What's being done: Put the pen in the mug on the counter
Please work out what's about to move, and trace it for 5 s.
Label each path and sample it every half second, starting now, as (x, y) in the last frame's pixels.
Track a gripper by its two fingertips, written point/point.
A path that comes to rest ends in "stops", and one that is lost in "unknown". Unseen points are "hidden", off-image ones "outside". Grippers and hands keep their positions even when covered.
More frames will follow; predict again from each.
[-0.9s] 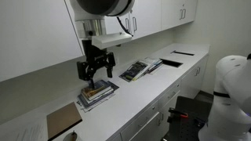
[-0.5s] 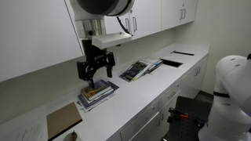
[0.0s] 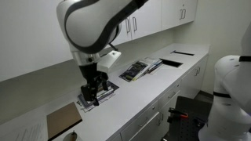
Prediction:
gripper: (105, 91)/(96, 104) (100, 106)/(99, 121) (92, 109)/(98, 122) (90, 110)/(96, 123) (86, 115)/(92, 127) (79, 127)/(84, 133) (69, 133)/(73, 139) (70, 134)/(73, 137) (72, 136)/(74, 138) (69, 138)/(71, 139) (70, 137)/(73, 139)

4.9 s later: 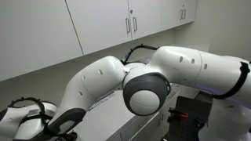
orange and black pen: (73, 138) hidden hidden hidden (58, 118) (69, 118) (81, 119) (94, 119) (103, 117) (111, 119) (116, 118)
gripper: (69, 137)/(72, 139) (72, 136)/(73, 137) (65, 135)/(67, 136) (58, 123)/(59, 124) (61, 112)/(62, 113) (75, 109)/(76, 110) (84, 113)/(85, 114) (97, 114)/(98, 115) (106, 112)/(107, 113) (112, 113)/(113, 114) (116, 112)/(118, 112)

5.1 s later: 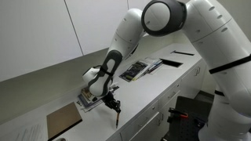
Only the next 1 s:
orange and black pen: (118, 117) (118, 115) (114, 109)
gripper: (118, 112)/(119, 112) (118, 109)/(119, 109) (113, 104)/(117, 104)

